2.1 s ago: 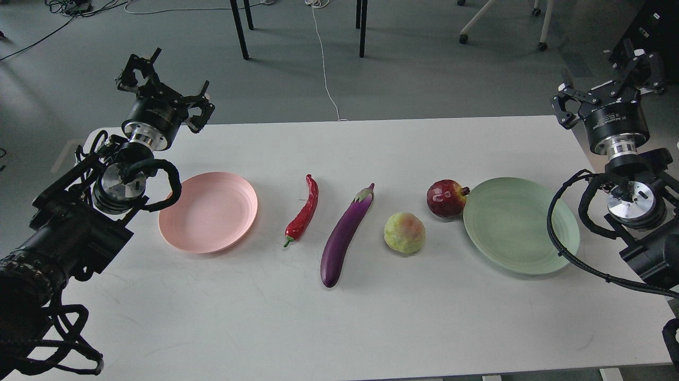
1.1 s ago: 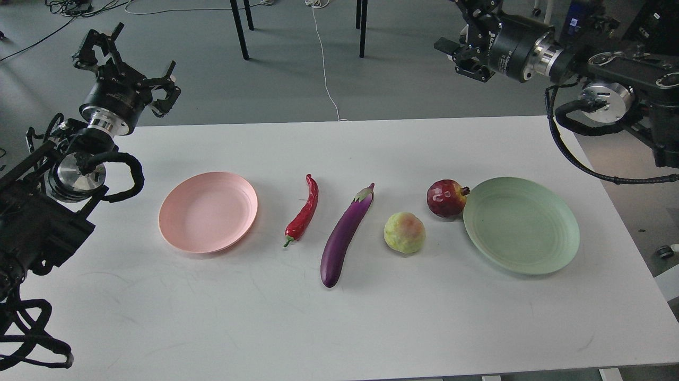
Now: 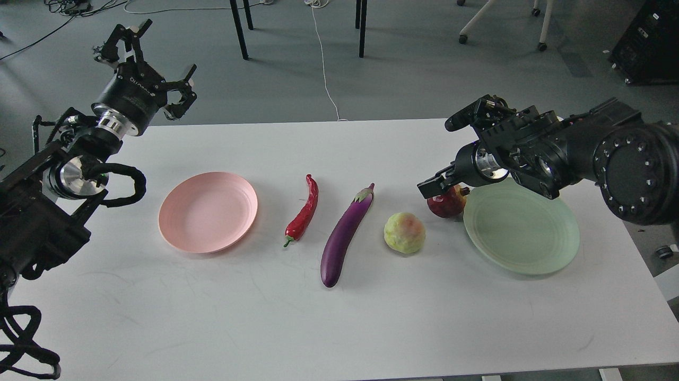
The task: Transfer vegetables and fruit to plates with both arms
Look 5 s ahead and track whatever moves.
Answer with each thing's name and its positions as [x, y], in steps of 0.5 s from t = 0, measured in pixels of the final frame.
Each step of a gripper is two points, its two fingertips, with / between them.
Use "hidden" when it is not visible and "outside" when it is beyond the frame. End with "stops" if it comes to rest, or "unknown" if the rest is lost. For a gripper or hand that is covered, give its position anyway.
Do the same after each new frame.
dark red pomegranate: [447, 198] [460, 182] [477, 161] [547, 203] [558, 213] stops
yellow-green peach: [404, 233] [404, 233] [404, 233] [404, 233] [404, 233] [404, 233] [404, 233] [404, 233] [404, 233] [402, 228] [392, 201]
robot's left gripper: [147, 22]/[190, 62] [145, 23]/[188, 63] [141, 23]/[185, 63] [143, 27]/[185, 66] [143, 30]/[186, 69] [142, 30]/[185, 69] [126, 39]/[169, 78] [122, 38]/[165, 77] [122, 43]/[164, 81] [117, 47]/[160, 85] [112, 47]/[155, 85]
robot's right gripper: [422, 190]/[453, 171] [427, 201]/[450, 187] [453, 159]/[475, 148] [541, 207]/[572, 198] [527, 201]/[564, 191] [434, 171]/[468, 157] [408, 219]/[438, 200] [402, 216]/[433, 200] [393, 228]/[424, 213] [397, 234]/[419, 224] [385, 206]/[404, 196]

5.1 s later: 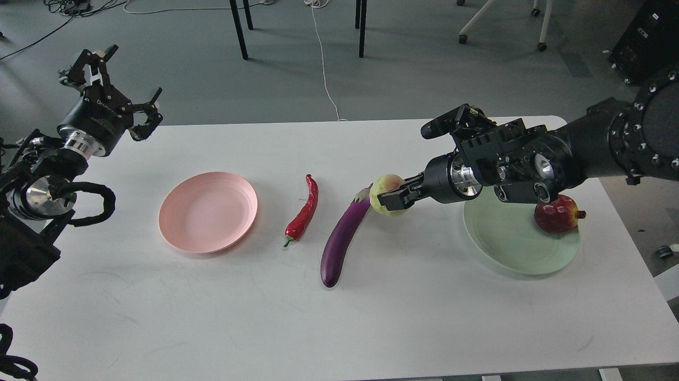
yellow-green peach: [389, 195] [446, 202] [499, 221] [505, 231] stops
purple eggplant: [344, 235] [344, 235] [344, 235] [344, 235] [344, 235] [344, 235] [344, 235] [344, 235] [342, 234] [313, 219] [243, 196]
robot's left gripper: [112, 47]/[155, 85] [112, 46]/[155, 84] [114, 47]/[157, 85] [129, 43]/[169, 83] [215, 37]/[217, 80] [304, 124]/[273, 125] [359, 189]/[328, 166] [358, 229]/[334, 205] [359, 225]/[346, 214] [336, 207]/[331, 203] [232, 201]/[225, 198]
robot's right gripper: [385, 198]/[404, 188] [464, 205]/[485, 197] [490, 226]/[520, 215] [503, 191]/[539, 187] [493, 48]/[516, 69] outside/[560, 38] [634, 98]/[576, 123] [651, 100]/[590, 124] [654, 60]/[590, 81] [655, 63]/[592, 83] [659, 63]/[596, 84]

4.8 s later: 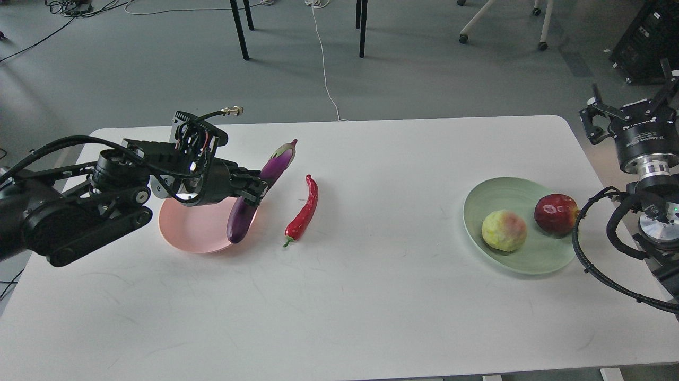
purple eggplant: [258, 190] [210, 207] [194, 206] hidden [195, 207] stops
red chili pepper: [304, 212] [304, 212] [304, 212] [304, 212] [304, 212] [298, 207] [224, 173] [225, 198] [236, 214] stops
robot's left gripper: [265, 183]/[259, 179] [221, 205]/[192, 194] [273, 164]/[245, 148] [330, 206]/[307, 185] [316, 218]/[300, 203] [308, 208]/[304, 204] [230, 176]/[221, 169] [231, 205]/[199, 183] [240, 115]/[204, 120] outside/[232, 33] [146, 4]/[194, 40]
robot's right gripper: [663, 62]/[599, 83] [663, 63]/[599, 84] [659, 65]/[596, 85] [666, 71]/[603, 91] [661, 74]/[598, 94] [667, 76]/[605, 96] [669, 76]/[606, 95] [675, 70]/[611, 90] outside/[631, 66] outside/[638, 16] [667, 20]/[603, 45]

